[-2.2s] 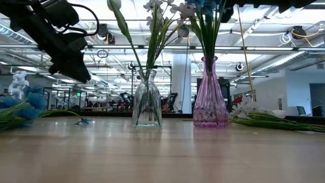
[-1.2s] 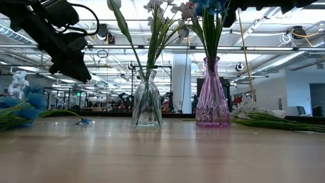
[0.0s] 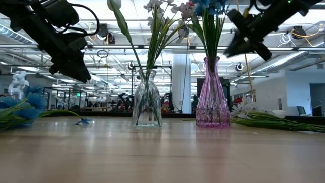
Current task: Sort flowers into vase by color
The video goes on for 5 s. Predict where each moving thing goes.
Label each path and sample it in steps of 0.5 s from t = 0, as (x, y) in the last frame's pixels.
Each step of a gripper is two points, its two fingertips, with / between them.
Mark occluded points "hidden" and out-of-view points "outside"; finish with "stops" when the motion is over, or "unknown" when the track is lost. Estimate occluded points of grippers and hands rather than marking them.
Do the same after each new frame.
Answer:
white flower bunch: (277, 119) (277, 119) (277, 119) (277, 119) (279, 114) (285, 102) (289, 93) hidden hidden hidden hidden
robot's left gripper: (87, 81)/(90, 78) (87, 81)/(90, 78) (87, 81)/(90, 78) (82, 85)/(85, 82) (71, 85)/(76, 80) (58, 84)/(65, 76) (53, 70)/(59, 56) outside outside outside outside
robot's right gripper: (224, 54)/(226, 56) (256, 82)/(256, 82) (280, 85)/(280, 85) (286, 95)/(299, 97) (284, 123)/(300, 122) outside outside outside outside outside outside

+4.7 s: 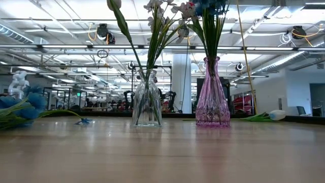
clear glass vase: (147, 99) (147, 99) (147, 99) (147, 99) (147, 99) (147, 99) (147, 99) (142, 99) (138, 100) (133, 100) (131, 100)
white flower bunch: hidden hidden hidden (155, 15) (152, 13) (139, 13) (139, 15) (142, 33) (140, 45) (136, 46) (133, 45)
robot's left gripper: outside outside outside outside outside outside outside (147, 21)/(147, 20) (140, 45)/(140, 44) (137, 43)/(138, 43) (134, 39)/(140, 36)

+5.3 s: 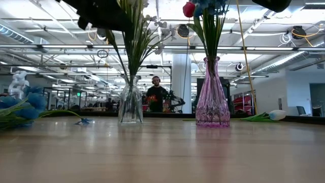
white flower bunch: (132, 43) (132, 47) (130, 47) (127, 47) (125, 47) stops
blue flower bunch: (21, 112) (21, 112) (21, 112) (21, 112) (21, 112) (21, 112) (21, 112) (21, 112) (25, 113) (29, 115) (39, 113)
robot's left gripper: (128, 29)/(132, 25) (130, 42)/(135, 36) (122, 43)/(124, 37) (104, 52)/(105, 45) (79, 58)/(81, 51) (74, 38)/(75, 26) (34, 35)/(42, 21) outside outside outside outside
robot's right gripper: outside outside outside outside outside outside outside outside/(245, 7) outside/(246, 11) outside/(247, 12) outside/(244, 12)

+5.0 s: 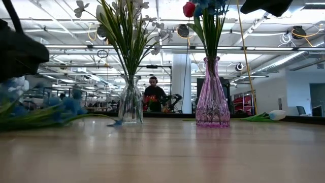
blue flower bunch: (39, 113) (34, 113) (30, 114) (25, 113) (26, 113) (32, 76) (40, 14) (58, 3) hidden hidden hidden
robot's left gripper: outside outside outside outside outside outside (23, 23)/(24, 22) outside outside outside outside
robot's right gripper: outside/(244, 12) outside/(241, 7) outside/(240, 4) outside/(240, 4) outside/(236, 5) outside/(234, 6) outside/(230, 4) outside/(221, 7) outside outside outside

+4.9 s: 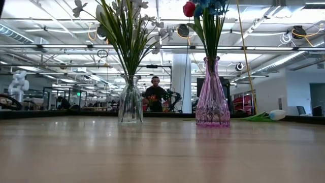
blue flower bunch: hidden hidden hidden hidden hidden hidden hidden (274, 4) (274, 4) (267, 5) (259, 7)
robot's left gripper: outside outside outside outside outside outside outside outside outside (212, 35)/(224, 26) (206, 50)/(217, 45)
robot's right gripper: outside outside outside outside outside outside outside outside outside outside (250, 2)/(250, 2)

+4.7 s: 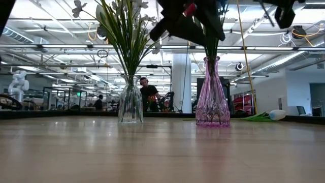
pink glass vase: (212, 95) (212, 95) (212, 95) (212, 95) (212, 94) (213, 94) (213, 94) (213, 94) (215, 94) (218, 94) (220, 94)
blue flower bunch: (263, 5) (257, 8) (251, 10) (236, 13) (225, 19) (221, 27) (217, 35) (215, 42) (216, 43) (218, 43) (219, 43)
robot's left gripper: (209, 44)/(221, 37) (202, 53)/(213, 49) (194, 65)/(203, 63) (194, 67)/(203, 65) (194, 67)/(203, 65) (194, 67)/(202, 64) (194, 67)/(202, 65) (194, 67)/(203, 65) (192, 68)/(201, 66) (190, 70)/(198, 68) (192, 64)/(201, 62)
robot's right gripper: outside (254, 7)/(254, 7) (250, 5)/(250, 5) (238, 3)/(238, 3) (221, 8)/(221, 8) (217, 18)/(217, 18) (212, 39)/(212, 39) (210, 52)/(210, 53) (211, 51)/(210, 53) (219, 47)/(216, 52) (229, 38)/(225, 44)

